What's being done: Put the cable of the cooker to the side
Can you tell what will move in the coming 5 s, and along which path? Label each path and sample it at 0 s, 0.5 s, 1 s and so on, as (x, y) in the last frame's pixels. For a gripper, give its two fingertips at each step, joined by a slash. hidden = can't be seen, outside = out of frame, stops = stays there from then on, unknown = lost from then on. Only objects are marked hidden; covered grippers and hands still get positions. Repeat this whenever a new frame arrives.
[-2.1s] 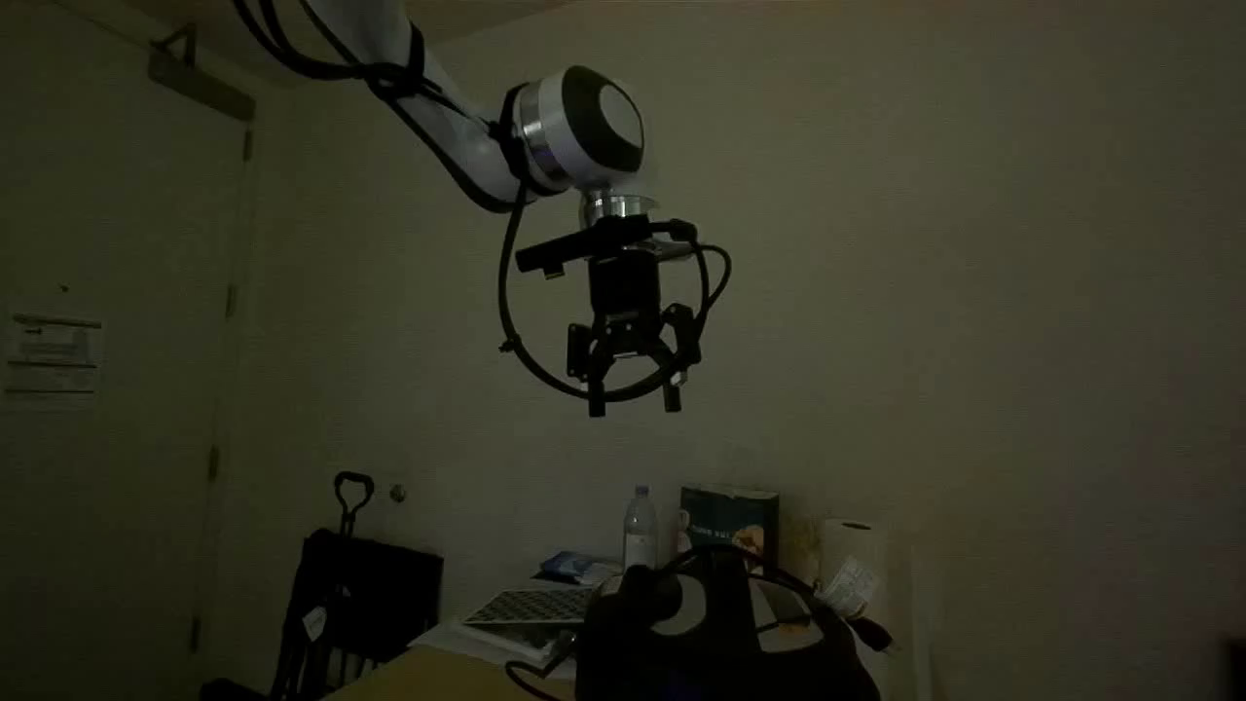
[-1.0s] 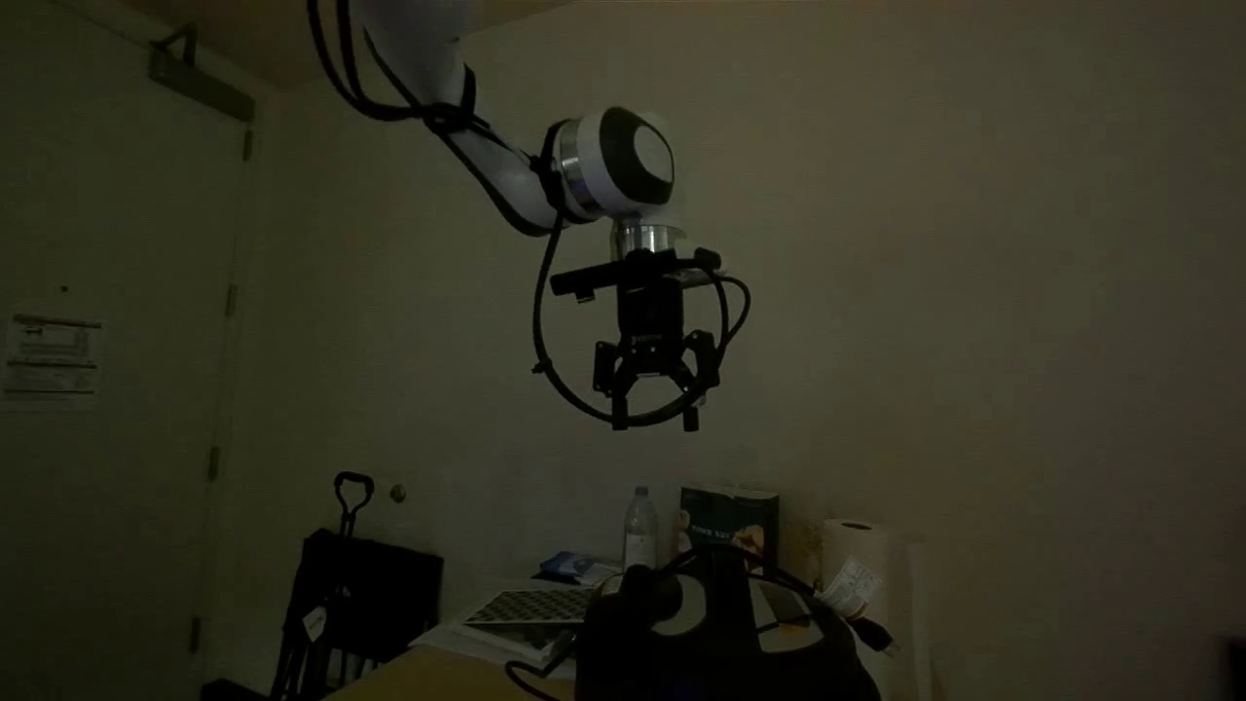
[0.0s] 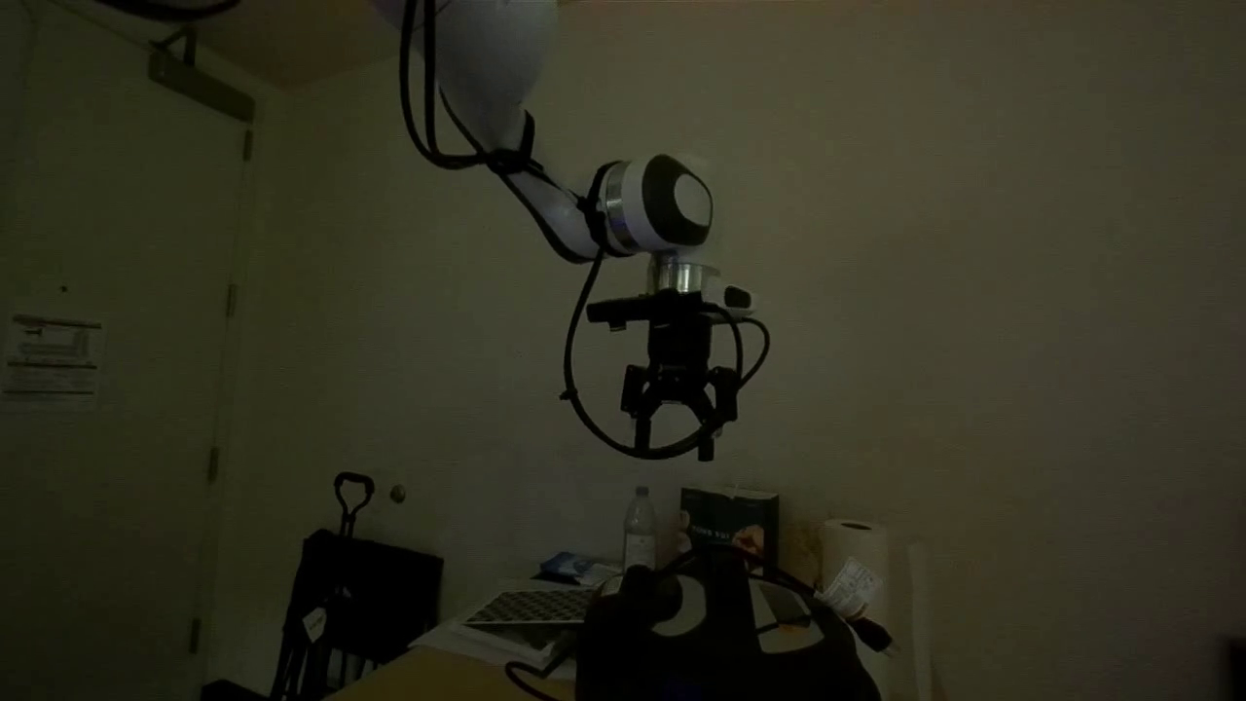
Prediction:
black power cable with plug and tag: (750, 565) (750, 565) (750, 565) (750, 565) (750, 565) (750, 565) (750, 565) (749, 565) (748, 567) (673, 506) (664, 507)
gripper: (704, 462)/(646, 453) (701, 536)/(652, 506) (705, 542)/(656, 513) (698, 541)/(662, 521) (695, 537)/(671, 521) (695, 549)/(684, 537) (696, 558)/(690, 548) (690, 561)/(689, 559) (689, 553)/(688, 551) (671, 459)/(668, 459) (675, 469)/(673, 469)

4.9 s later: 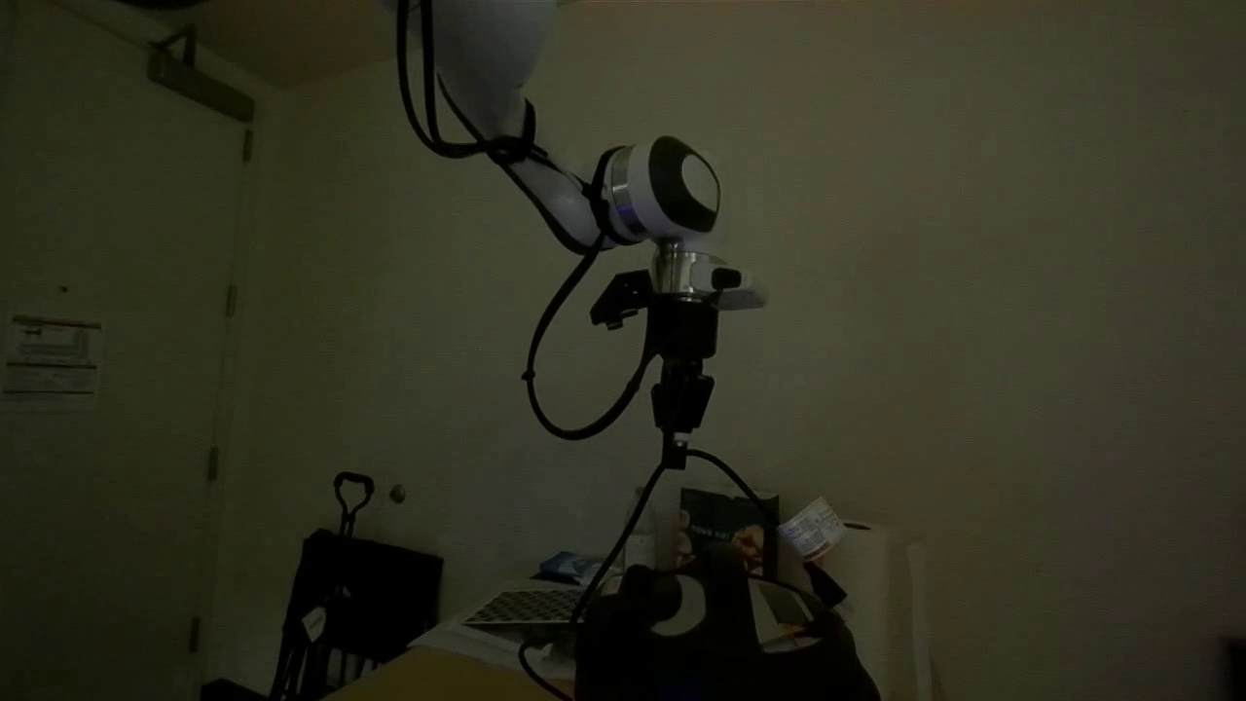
black power cable with plug and tag: (672, 512) (642, 493) (600, 497) (577, 493) (556, 491) (549, 494) (505, 521) (469, 540) (440, 553) (418, 569) (401, 590)
gripper: (676, 470)/(673, 470) (654, 431)/(651, 433) (622, 428)/(618, 430) (615, 423)/(611, 424) (561, 391)/(557, 392) (558, 391)/(553, 393) (496, 413)/(491, 413) (469, 433)/(464, 433) (433, 459)/(427, 459) (408, 486)/(402, 486) (375, 513)/(369, 513)

